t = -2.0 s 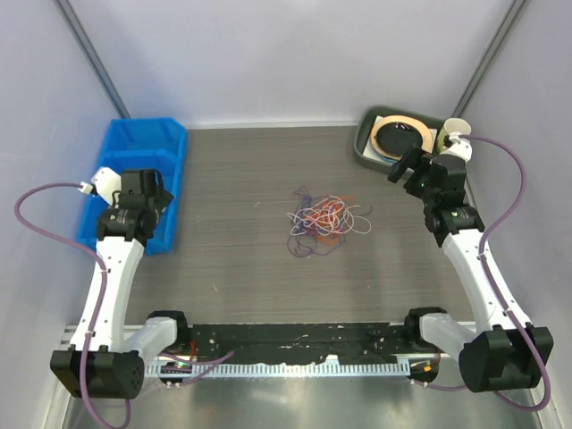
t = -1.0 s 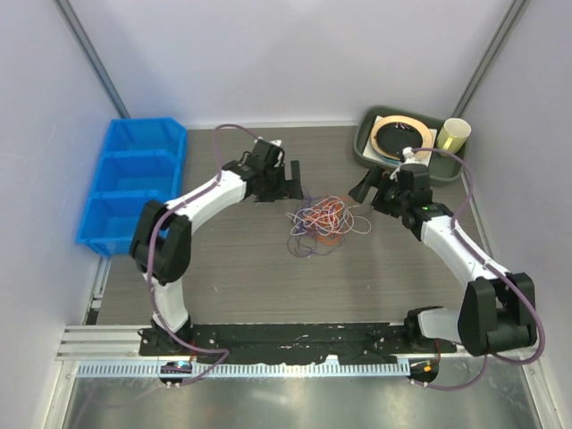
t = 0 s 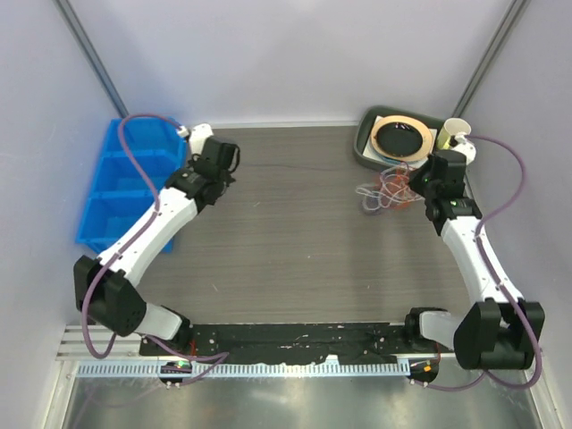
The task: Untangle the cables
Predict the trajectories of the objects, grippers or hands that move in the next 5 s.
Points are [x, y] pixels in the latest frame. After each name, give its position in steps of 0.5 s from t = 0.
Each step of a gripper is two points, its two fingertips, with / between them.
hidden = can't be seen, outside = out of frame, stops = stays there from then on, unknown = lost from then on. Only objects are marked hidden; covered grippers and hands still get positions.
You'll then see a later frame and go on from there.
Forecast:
tangled cable bundle: [390, 190] [382, 201] [371, 211] [365, 214] [365, 214] [365, 214] [365, 215] [366, 215] [359, 216] stops
thin dark purple cable: [291, 170] [232, 184] [207, 185] hidden hidden [171, 158] [232, 177] [237, 180] [220, 188] [216, 199] [212, 201]
orange cable: [394, 189] [382, 196] [366, 207] [359, 213] [358, 214] [358, 214] [358, 214] [361, 214] [348, 213] stops
orange cable: [394, 189] [382, 196] [367, 207] [359, 213] [359, 214] [359, 214] [359, 214] [362, 214] [350, 214] stops
robot's left gripper: [218, 177]/[218, 177] [176, 170]/[177, 170] [130, 128]/[130, 127] [62, 105]/[62, 105] [47, 79]/[47, 78] [151, 90]/[151, 90] [252, 119]/[253, 119] [270, 128]/[270, 128] [226, 144]/[227, 144] [218, 157]/[218, 157] [217, 164]/[217, 164]
robot's right gripper: [411, 175]/[412, 175] [411, 183]/[411, 183] [358, 200]/[358, 201] [353, 200]/[353, 201] [353, 200]/[353, 200] [355, 200]/[355, 200] [357, 200]/[357, 200] [352, 200]/[362, 202] [342, 193]/[364, 190] [252, 223]/[263, 211] [221, 194]/[223, 194]

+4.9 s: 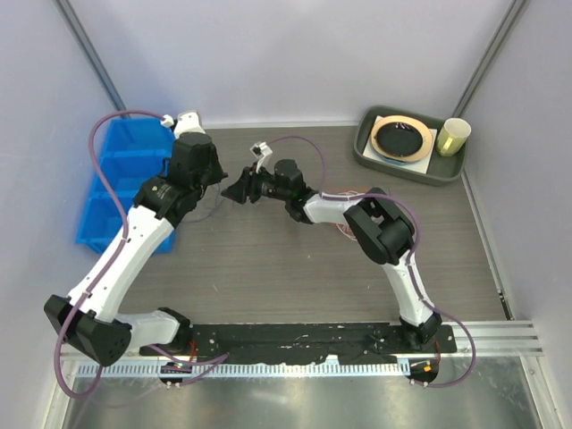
thin dark purple cable: [207, 201] [234, 202] [301, 192] [301, 203] [294, 214] [263, 214] [118, 158] [105, 161] [102, 177] hidden hidden
robot's left gripper: [217, 164]/[218, 164] [209, 193]/[241, 186] [242, 207]/[267, 209] [282, 205]/[302, 220] [301, 204]/[310, 211] [268, 186]/[268, 186] [142, 135]/[143, 135] [110, 151]/[111, 151] [111, 177]/[111, 177] [119, 204]/[120, 203] [120, 218]/[133, 205]
robot's right gripper: [221, 195]/[228, 191] [249, 186]/[249, 186] [318, 176]/[319, 176] [309, 186]/[309, 186] [300, 191]/[300, 191] [292, 190]/[313, 186] [313, 185]/[344, 180] [315, 183]/[346, 178] [318, 183]/[351, 177] [320, 190]/[353, 184] [325, 197]/[358, 192]

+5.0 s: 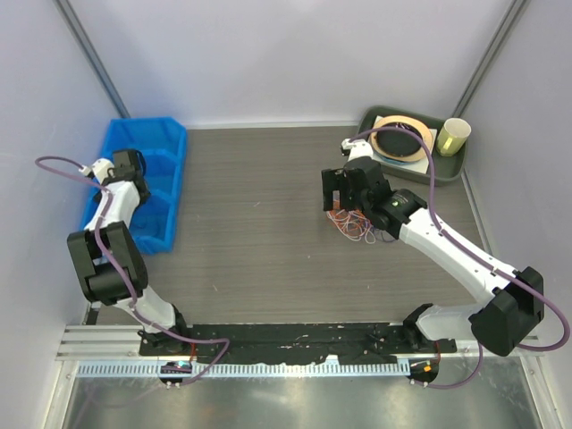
tangled cable bundle: [359, 216] [359, 216] [351, 214] [336, 213] [329, 215] [326, 217] [336, 220] [346, 222] [366, 227] [372, 228] [371, 228]
orange cable: [348, 213] [348, 213] [339, 212] [325, 213] [319, 217] [309, 219] [275, 210] [242, 202] [204, 194] [215, 187] [250, 208]
orange cable: [350, 214] [350, 214] [342, 213] [328, 213] [322, 217] [318, 220] [324, 221] [330, 221] [349, 226] [357, 228] [357, 228]
robot's left gripper: [120, 219]/[135, 203] [114, 203]/[133, 173] [193, 186]/[218, 168] [264, 209]/[288, 199] [282, 216]/[299, 209] [281, 227]/[289, 224] [258, 211]/[258, 211] [160, 187]/[161, 187] [106, 166]/[107, 165] [184, 155]/[184, 155] [231, 172]/[232, 172]
robot's right gripper: [326, 197]/[358, 191] [351, 189]/[383, 192] [352, 208]/[370, 212] [341, 202]/[341, 202] [332, 200]/[332, 201] [332, 201]/[332, 201] [360, 202]/[361, 202] [399, 214]/[399, 214] [421, 224]/[421, 224] [372, 189]/[392, 192] [354, 192]/[378, 191]

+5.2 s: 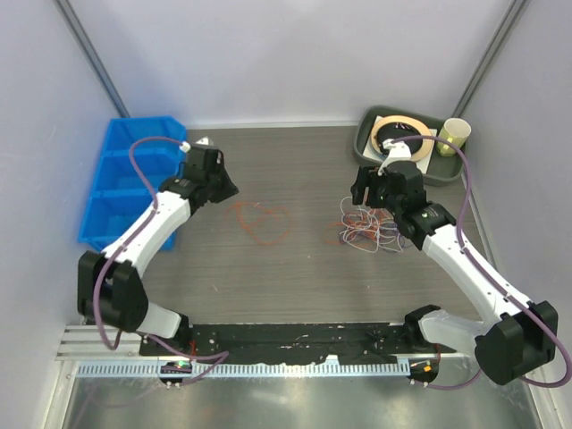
tangled cable bundle: [371, 228] [371, 228] [371, 228] [371, 228] [371, 228] [371, 228] [371, 228] [371, 228] [371, 228] [370, 229] [341, 227]
orange cable: [263, 221] [266, 218] [267, 216] [269, 217] [243, 194] [184, 189] [138, 206] [157, 219] [156, 221] stops
orange cable: [357, 228] [357, 228] [357, 228] [357, 228] [357, 228] [357, 228] [357, 228] [357, 228] [357, 228] [356, 228] [329, 232]
robot's left gripper: [235, 192]/[238, 191] [232, 214]/[258, 200] [236, 202]/[262, 189] [249, 207]/[263, 202] [243, 189]/[243, 189] [135, 171]/[135, 171] [116, 191]/[116, 191] [122, 220]/[144, 200] [136, 199]/[160, 174] [241, 201]/[268, 193] [291, 226]/[313, 224]
robot's right gripper: [353, 189]/[376, 188] [353, 191]/[377, 192] [354, 193]/[378, 193] [356, 193]/[380, 194] [359, 194]/[384, 195] [359, 196]/[383, 197] [358, 197]/[382, 198] [357, 199]/[381, 200] [371, 197]/[395, 202] [371, 222]/[382, 226] [336, 208]/[336, 208]

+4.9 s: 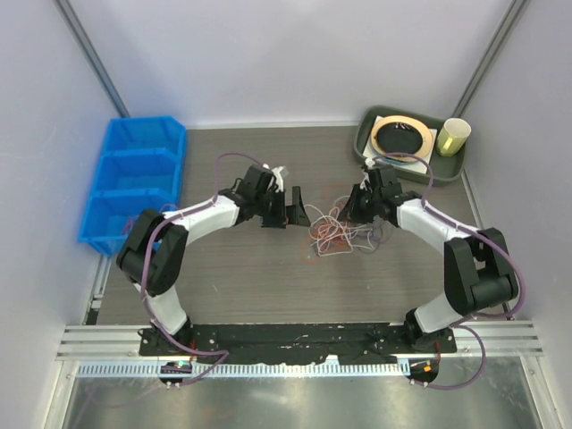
tangled cable bundle: [342, 229] [338, 223] [342, 219] [353, 216] [364, 212] [362, 215] [361, 215] [361, 215] [360, 215] [352, 218] [350, 219]
orange cable: [330, 233] [326, 227] [318, 219] [304, 209] [290, 198] [261, 195] [251, 174] [246, 167] [257, 158] [298, 169] [318, 175]
robot's left gripper: [286, 226]/[309, 223] [291, 241]/[311, 240] [305, 240]/[318, 242] [293, 233]/[293, 233] [220, 196]/[220, 196] [166, 185]/[166, 184] [176, 139]/[177, 139] [180, 137]/[180, 137] [181, 145]/[181, 145] [255, 185]/[255, 185] [312, 194]/[316, 196]
robot's right gripper: [340, 218]/[340, 218] [334, 195]/[334, 195] [334, 194]/[334, 194] [360, 192]/[360, 192] [380, 200]/[380, 200] [397, 193]/[414, 203] [328, 201]/[346, 192] [306, 208]/[315, 196] [312, 179]/[312, 179] [327, 113]/[327, 113] [307, 126]/[307, 126]

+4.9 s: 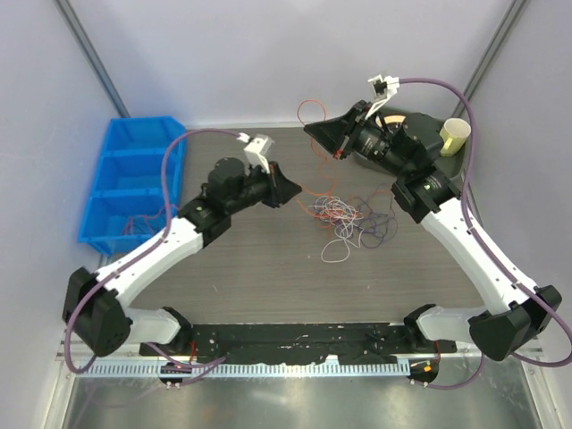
tangled cable bundle: [350, 219] [350, 219] [350, 219] [319, 223] [285, 228] [286, 227] [299, 224] [335, 219] [370, 214] stops
orange cable: [317, 175] [319, 173] [322, 170] [301, 176] [278, 183] [271, 181] [247, 178] [190, 174] [134, 173] [129, 196] [136, 214]
robot's left gripper: [300, 187]/[302, 188] [313, 191]/[338, 201] [332, 182]/[336, 183] [292, 167]/[293, 167] [277, 170]/[278, 170] [269, 177]/[270, 177] [235, 165]/[236, 165] [137, 128]/[137, 127] [115, 161]/[115, 160] [108, 185]/[109, 184] [126, 210]/[130, 206]
robot's right gripper: [307, 126]/[307, 126] [315, 125]/[315, 125] [318, 121]/[318, 121] [335, 146]/[362, 145] [307, 230]/[325, 218] [271, 245]/[290, 233] [300, 219]/[301, 219] [372, 209]/[373, 209] [363, 210]/[364, 211] stops

